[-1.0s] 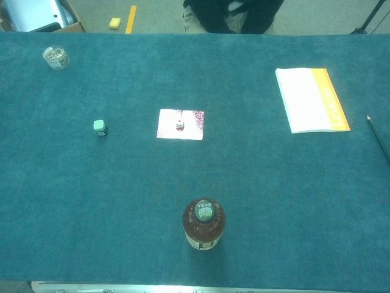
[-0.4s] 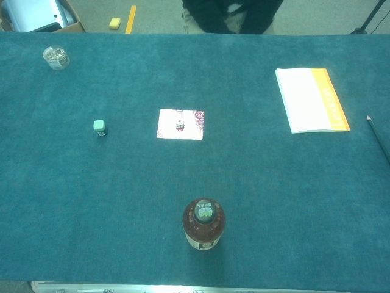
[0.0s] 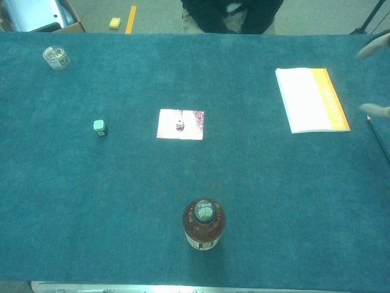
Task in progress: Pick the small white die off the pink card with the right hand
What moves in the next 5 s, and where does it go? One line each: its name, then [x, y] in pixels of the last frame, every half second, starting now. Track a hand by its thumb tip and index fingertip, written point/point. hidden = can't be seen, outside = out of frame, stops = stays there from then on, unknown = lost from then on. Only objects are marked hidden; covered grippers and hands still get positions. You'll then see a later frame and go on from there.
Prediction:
small white die: [180, 125] [180, 125] [180, 125] [180, 125] [180, 125] [180, 125] [180, 123] [181, 123] [182, 121] [194, 110] [244, 108]
right robot hand: [360, 107]/[358, 57] [277, 104]/[270, 77] [230, 110]/[224, 89] [205, 123]/[200, 106] [186, 128]/[183, 114] [176, 128]/[170, 114] [180, 128]/[175, 115] [180, 128]/[177, 118] [181, 126]/[179, 117] [193, 115]/[191, 106] [241, 114]/[241, 103]

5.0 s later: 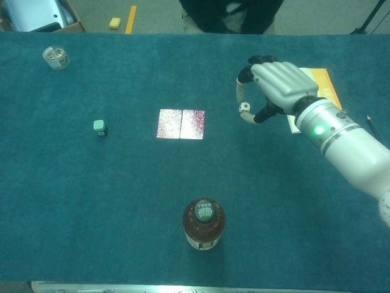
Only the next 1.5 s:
small white die: [244, 108] [208, 111] [154, 178] [127, 206]
right robot hand: [241, 114]/[241, 103] [217, 99]/[213, 78] [235, 87]/[222, 30] [299, 89]/[291, 33]

